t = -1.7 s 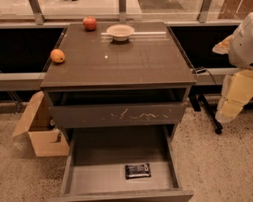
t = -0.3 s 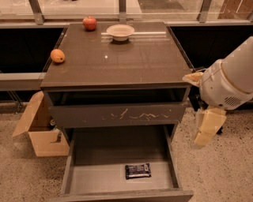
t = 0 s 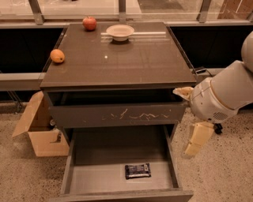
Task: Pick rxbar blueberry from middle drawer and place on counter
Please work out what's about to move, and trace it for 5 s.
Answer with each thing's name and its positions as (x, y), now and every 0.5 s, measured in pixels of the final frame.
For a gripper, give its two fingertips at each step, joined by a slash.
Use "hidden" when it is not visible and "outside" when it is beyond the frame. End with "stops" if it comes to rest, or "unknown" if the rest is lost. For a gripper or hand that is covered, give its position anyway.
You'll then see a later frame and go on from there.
robot gripper with yellow fingers: (174, 91)/(185, 157) (170, 96)/(182, 160) (164, 108)/(176, 167) (158, 121)/(171, 175) (155, 126)/(168, 177) (154, 129)/(166, 177) (152, 133)/(162, 176) (148, 135)/(157, 175) (143, 138)/(148, 177) (138, 141)/(142, 180) (138, 143)/(142, 181)

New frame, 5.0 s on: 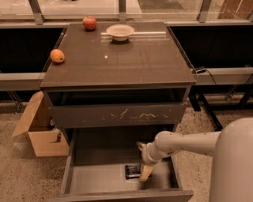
dark blue RXBAR: (138, 171) (138, 171) (138, 169) (138, 165) (139, 160) (141, 154) (143, 148) (142, 146) (140, 139) (142, 132) (145, 123)
robot gripper with yellow fingers: (138, 143)/(142, 181) (135, 152)/(139, 185) (134, 157)/(137, 179) (134, 158)/(135, 171) (136, 153)/(137, 166) (138, 148)/(140, 161) (140, 143)/(142, 155) (139, 140)/(141, 153) (137, 134)/(141, 148) (138, 126)/(142, 140) (141, 118)/(145, 132)

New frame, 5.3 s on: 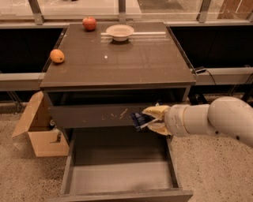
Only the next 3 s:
dark blue RXBAR: (148, 117) (156, 88) (159, 75) (158, 68) (153, 57) (150, 47) (149, 43)
robot gripper with yellow fingers: (143, 112)/(148, 126) (150, 84)/(156, 99) (153, 71)/(159, 86) (152, 64)/(158, 79) (147, 52)/(153, 67) (146, 41)/(151, 56) (145, 36)/(151, 51)

